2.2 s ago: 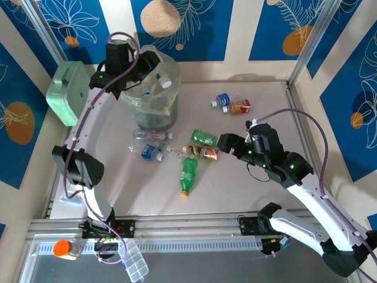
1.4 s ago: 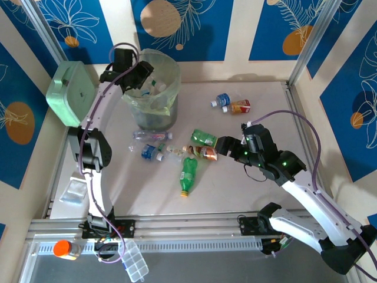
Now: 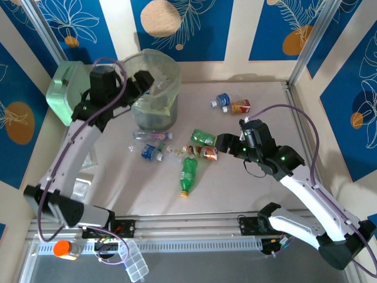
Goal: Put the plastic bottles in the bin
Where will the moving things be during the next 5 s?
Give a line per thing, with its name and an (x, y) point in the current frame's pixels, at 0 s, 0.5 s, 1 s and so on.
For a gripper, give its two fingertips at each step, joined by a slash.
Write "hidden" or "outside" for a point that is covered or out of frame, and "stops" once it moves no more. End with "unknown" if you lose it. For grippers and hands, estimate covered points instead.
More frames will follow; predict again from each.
orange bottle with red label: (237, 107) (237, 107) (237, 107) (237, 107) (237, 107) (239, 111) (241, 114) (253, 123) (243, 110) (229, 117) (215, 121)
robot's left gripper: (135, 87)/(147, 76) (125, 140)/(139, 133) (124, 157)/(139, 151) (128, 156)/(142, 150) (130, 157)/(144, 151) (130, 157)/(145, 151) (130, 157)/(144, 152) (129, 153)/(144, 148) (137, 149)/(151, 147) (172, 142)/(184, 145) (199, 133)/(205, 135)
robot's right gripper: (222, 139)/(238, 144) (220, 141)/(236, 146) (244, 118)/(255, 131) (245, 99)/(250, 112) (242, 101)/(247, 113) (241, 103)/(246, 116) (241, 110)/(246, 121) (252, 121)/(255, 130) (242, 104)/(248, 113) (213, 113)/(221, 120) (210, 118)/(215, 124)

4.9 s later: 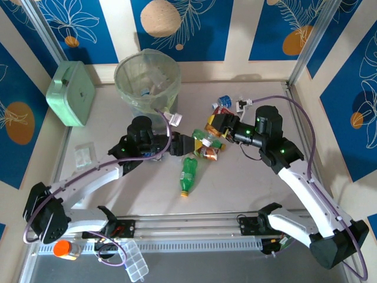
orange bottle with red label: (217, 123) (209, 114) (202, 105) (185, 91) (150, 69) (149, 73) (153, 79) (155, 85) (157, 90) stops
robot's left gripper: (194, 135)/(202, 137) (209, 133)/(210, 133) (209, 133)/(210, 134) (171, 98)/(175, 99) (138, 81)/(144, 80) (141, 85)/(146, 84) (140, 89)/(154, 86) (132, 81)/(147, 78) (127, 116)/(141, 114) (144, 144)/(156, 146) (147, 144)/(158, 147)
robot's right gripper: (211, 118)/(217, 124) (209, 118)/(213, 124) (210, 117)/(219, 127) (231, 113)/(244, 121) (232, 117)/(247, 125) (227, 121)/(243, 130) (227, 118)/(243, 128) (229, 113)/(246, 123) (227, 105)/(242, 120) (226, 97)/(235, 114) (225, 93)/(232, 110)

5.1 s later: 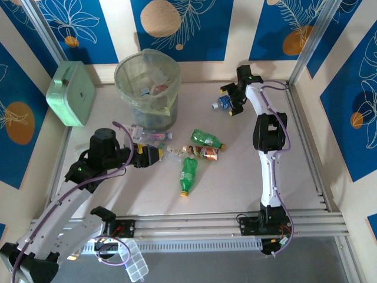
clear bottle with blue label: (228, 101) (231, 108) (231, 111) (218, 109) (199, 131) (193, 139) (194, 139) (188, 128) (155, 77) (136, 68) (139, 86)
robot's left gripper: (148, 144)/(159, 147) (150, 146)/(161, 148) (149, 146)/(160, 148) (146, 136)/(159, 138) (159, 116)/(174, 122) (187, 111)/(193, 120) (196, 121)/(199, 128) (195, 117)/(199, 123) (142, 63)/(152, 63) (116, 56)/(129, 50) (123, 78)/(133, 72)
robot's right gripper: (226, 95)/(232, 111) (228, 103)/(233, 114) (232, 111)/(237, 121) (211, 110)/(221, 116) (192, 137)/(201, 132) (187, 149)/(193, 141) (187, 149)/(194, 142) (190, 147)/(201, 136) (212, 133)/(228, 125) (213, 134)/(230, 129) (211, 135)/(228, 130)

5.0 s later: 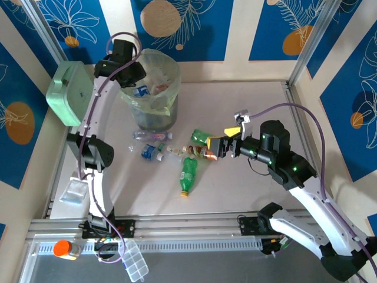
green bottle with yellow cap: (188, 175) (188, 175) (188, 175) (188, 175) (188, 175) (188, 175) (189, 176) (191, 171) (193, 158) (196, 155) (200, 157)
robot's left gripper: (123, 77)/(133, 72) (126, 85)/(141, 76) (120, 74)/(133, 68) (116, 89)/(129, 82) (121, 121)/(135, 118) (115, 136)/(130, 135) (113, 141)/(129, 140) (116, 143)/(136, 141) (150, 147)/(163, 148) (185, 154)/(193, 161) (188, 151)/(195, 160)
robot's right gripper: (211, 135)/(228, 130) (209, 134)/(227, 130) (209, 134)/(227, 129) (204, 137)/(221, 134) (186, 164)/(205, 161) (183, 166)/(203, 166) (186, 165)/(200, 166) (189, 162)/(201, 164) (191, 137)/(200, 138) (190, 140)/(196, 138) (196, 139)/(202, 137)

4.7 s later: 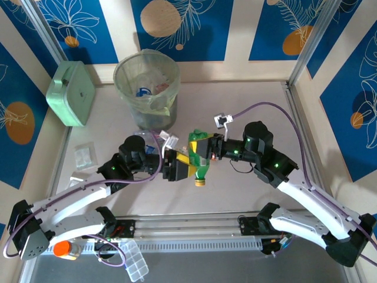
green bottle with yellow cap: (199, 157) (201, 156) (202, 156) (204, 157) (184, 125) (159, 85) (147, 72) (144, 76) (142, 77) (141, 77) (140, 76)
robot's left gripper: (191, 154)/(197, 162) (186, 148)/(193, 159) (202, 146)/(206, 153) (205, 147)/(207, 151) (194, 140)/(198, 145) (157, 82)/(167, 81) (129, 63)/(139, 57) (132, 75)/(141, 70) (130, 82)/(144, 75) (124, 80)/(139, 74) (120, 78)/(132, 74)
robot's right gripper: (192, 140)/(197, 138) (201, 141)/(207, 138) (200, 137)/(206, 135) (200, 137)/(206, 136) (213, 132)/(226, 129) (224, 130)/(243, 132) (218, 133)/(238, 135) (212, 137)/(231, 139) stops

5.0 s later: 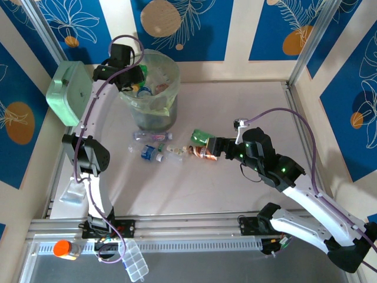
clear bottle with blue label: (145, 152) (144, 153) (144, 153) (144, 153) (144, 153) (144, 153) (143, 154) (140, 150) (135, 137) (133, 119) (145, 83)
robot's left gripper: (120, 78)/(132, 74) (119, 77)/(130, 75) (114, 72)/(129, 68) (93, 122)/(105, 108) (118, 158)/(127, 142) (128, 156)/(136, 142) (132, 155)/(138, 144) (127, 154)/(133, 144) (121, 145)/(129, 138) (119, 110)/(128, 106) (133, 58)/(142, 53)
robot's right gripper: (214, 137)/(233, 139) (212, 137)/(232, 139) (210, 133)/(230, 133) (210, 137)/(229, 137) (211, 138)/(229, 139) (217, 136)/(235, 138) (219, 136)/(238, 138) (219, 136)/(237, 138) (207, 142)/(224, 140) (200, 146)/(217, 141) (205, 141)/(221, 137)

